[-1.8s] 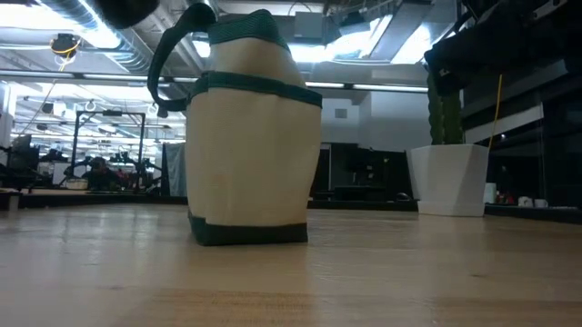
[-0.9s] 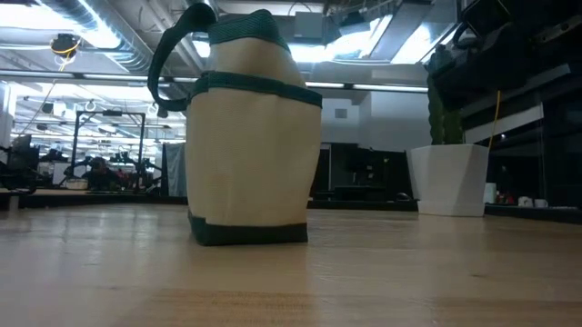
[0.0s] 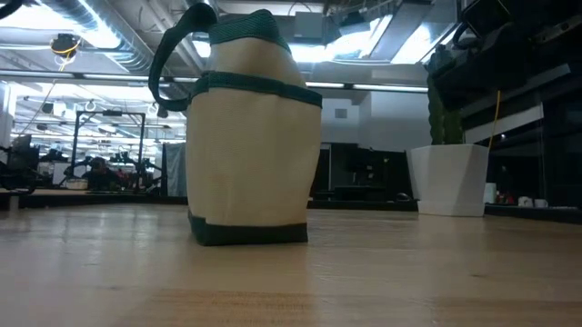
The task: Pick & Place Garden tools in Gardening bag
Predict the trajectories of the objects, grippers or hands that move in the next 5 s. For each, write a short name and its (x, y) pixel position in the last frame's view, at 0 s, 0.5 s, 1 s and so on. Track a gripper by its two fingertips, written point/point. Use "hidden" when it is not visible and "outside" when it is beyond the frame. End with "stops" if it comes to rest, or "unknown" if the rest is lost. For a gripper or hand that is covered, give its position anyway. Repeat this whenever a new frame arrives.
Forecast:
green translucent spray bottle: hidden (80, 181) (89, 182) (93, 182) (96, 182) (96, 182) (105, 168) (121, 146) (150, 105) (189, 47) hidden
robot's left gripper: outside outside (48, 148)/(50, 136) (61, 175)/(62, 166) (57, 203)/(55, 205) (60, 225)/(58, 233) (66, 226)/(66, 231) (82, 212)/(83, 216) (138, 145)/(145, 142) (212, 58)/(218, 47) outside

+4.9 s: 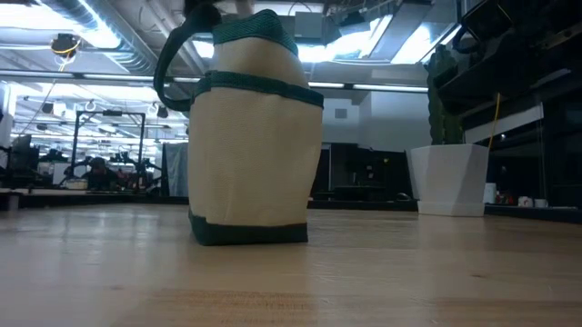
beige and green canvas gardening bag: (254, 136) (254, 136) (248, 135) (237, 131) (238, 133) (239, 134) (236, 133) (189, 125) stops
green translucent spray bottle: hidden (266, 4) (256, 21) (251, 44) (256, 58) (258, 58) (247, 47) (246, 26) (243, 32) (236, 40) (230, 42)
robot's left gripper: outside (299, 35)/(304, 21) (269, 81)/(273, 74) (250, 110)/(254, 104) (251, 109)/(257, 99) (252, 108)/(257, 98) (250, 111)/(254, 98) (237, 46)/(233, 16) (216, 56)/(212, 26) (226, 29)/(226, 5) (261, 18)/outside
robot's right gripper: (447, 78)/(439, 83) (447, 79)/(439, 83) (447, 80)/(439, 85) (447, 80)/(439, 85) (411, 63)/(408, 70) (345, 97)/(342, 105) (284, 58)/(283, 73) (275, 63)/(274, 76) (278, 63)/(275, 77) (284, 76)/(281, 89) (288, 73)/(283, 89)

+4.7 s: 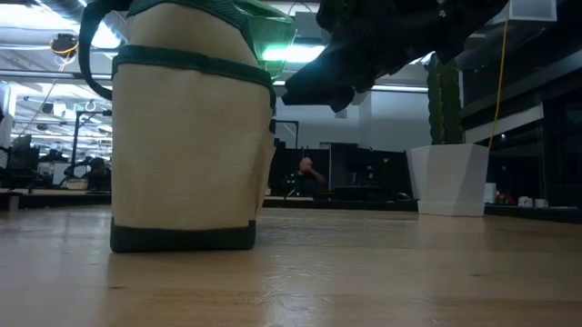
beige and green canvas gardening bag: (191, 125) (194, 124) (146, 129) (98, 133) (98, 133) (98, 133) (118, 136) (151, 140) (184, 145) (212, 139) (240, 134)
green translucent spray bottle: (232, 43) (229, 41) (195, 44) (162, 47) (162, 47) (162, 47) (166, 52) (174, 61) (182, 69) (202, 78) (222, 88)
robot's left gripper: outside (254, 41)/(250, 6) (237, 49)/(233, 11) outside outside outside outside (176, 19)/(176, 19) outside (198, 35)/(198, 35) (186, 90)/(186, 90)
robot's right gripper: (286, 76)/(283, 91) (288, 74)/(284, 90) (289, 73)/(284, 90) (293, 77)/(288, 94) (278, 54)/(269, 64) (255, 84)/(245, 85) (252, 109)/(241, 105) (255, 126)/(254, 125) (270, 72)/(270, 72) (294, 59)/(294, 59) (312, 18)/(312, 18)

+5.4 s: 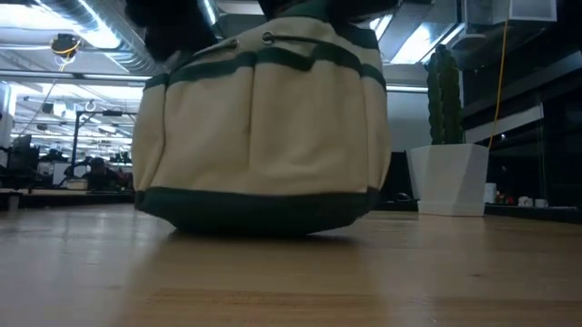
beige and green canvas gardening bag: (263, 129) (269, 132) (276, 136) (280, 138) (280, 140) (274, 140) stops
green translucent spray bottle: (238, 95) (246, 93) (254, 90) (258, 88) (258, 87) (253, 87) (251, 87) (255, 86) stops
robot's left gripper: (225, 67)/(225, 67) (260, 5)/(260, 5) (219, 60)/(219, 60) outside (225, 19)/(225, 18) (228, 21)/(228, 20) (232, 27)/(232, 26) (229, 20)/(228, 20) (237, 11)/(236, 10) (252, 31)/(252, 30) (197, 68)/(197, 68)
robot's right gripper: outside (332, 15)/(332, 15) (341, 20)/(341, 20) (349, 22)/(349, 22) (350, 33)/(341, 39) (343, 33)/(324, 47) (343, 24)/(324, 40) outside outside (507, 29)/(486, 44) (510, 57)/(491, 69)

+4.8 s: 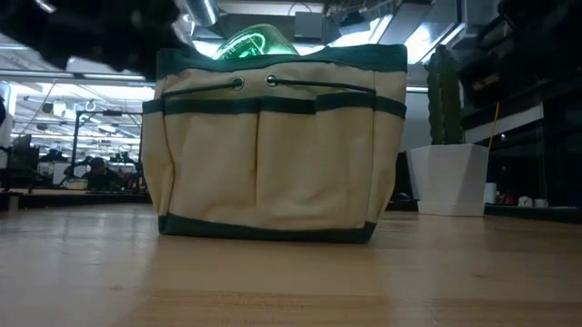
robot's left gripper: (225, 68)/(225, 67) (173, 77)/(173, 77) (166, 89)/(166, 89) stops
robot's right gripper: (520, 36)/(498, 50) (505, 62)/(486, 73) (503, 91)/(486, 98) (495, 97)/(479, 100) (495, 100)/(479, 99) (495, 100)/(479, 99) (507, 102)/(489, 100) (509, 102)/(491, 101) (509, 102)/(490, 101) (492, 93)/(477, 95) (481, 85)/(467, 88)

